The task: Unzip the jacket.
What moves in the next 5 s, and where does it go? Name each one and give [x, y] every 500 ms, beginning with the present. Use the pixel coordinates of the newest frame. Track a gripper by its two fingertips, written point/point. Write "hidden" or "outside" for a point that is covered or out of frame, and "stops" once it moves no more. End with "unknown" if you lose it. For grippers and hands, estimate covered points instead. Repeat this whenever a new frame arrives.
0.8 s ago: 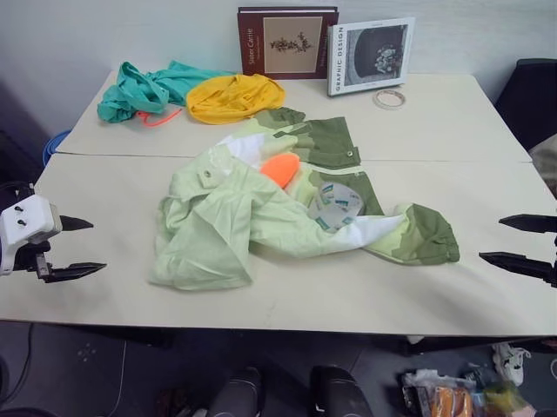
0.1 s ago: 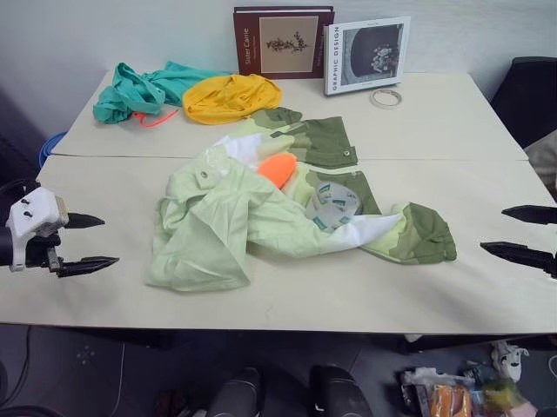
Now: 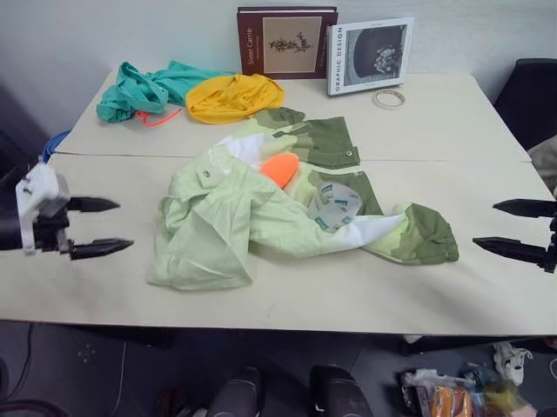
green and white hooded jacket: [283, 206] [276, 205] [276, 205] [276, 205] [276, 205] [276, 205] [274, 207] [264, 220] [254, 231] [251, 237] [249, 243]
clear packing tape roll: [335, 207] [328, 204] [328, 204] [399, 216] [471, 227] [514, 235] [516, 237] [518, 238] [520, 239] [520, 239] hidden
orange oval zipper pull: [278, 171] [272, 169] [272, 169] [272, 169] [272, 169] [272, 169] [272, 170] [276, 179] [278, 187] [273, 189] [271, 190]
left gripper: [121, 205]/[135, 242] [250, 168]/[246, 217] [262, 182]/[259, 228] [269, 190]/[265, 237] [277, 197]/[270, 245] [269, 207]/[262, 253] [237, 224]/[235, 261] [195, 256]/[192, 278] [157, 283]/[153, 292] [154, 277]/[150, 286] [156, 273]/[151, 282]
right gripper: [492, 206]/[472, 240] [366, 170]/[366, 205] [329, 198]/[326, 219] [399, 204]/[387, 225] [468, 211]/[447, 232] [462, 210]/[446, 238] [376, 212]/[375, 245] [373, 264]/[364, 287] [371, 309]/[358, 328] [372, 268]/[378, 303] [374, 214]/[379, 236]

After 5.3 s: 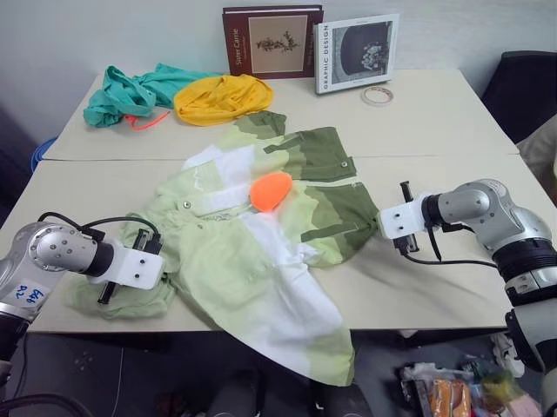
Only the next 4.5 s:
green and white hooded jacket: [246, 244] [252, 250] [254, 255] [257, 261] [256, 261] [260, 261] [262, 261] [261, 261] [260, 258] [259, 256]
orange oval zipper pull: [270, 191] [279, 209] [285, 227] [292, 246] [295, 243] [304, 239] [336, 235] [401, 218] [417, 214] [416, 228]
left gripper: [157, 273]/[152, 281] [176, 251]/[170, 269] [200, 224]/[193, 254] [225, 197]/[216, 239] [228, 220]/[220, 251] [228, 232]/[223, 254] [228, 239]/[224, 257] [222, 242]/[219, 259] [212, 226]/[211, 250] [169, 189]/[171, 224]
right gripper: [376, 221]/[378, 227] [371, 225]/[372, 242] [357, 224]/[356, 254] [342, 222]/[339, 267] [325, 220]/[319, 248] [325, 227]/[321, 242] [354, 229]/[350, 236] [422, 215]/[418, 221] [446, 207]/[438, 221] [473, 216]/[457, 249]

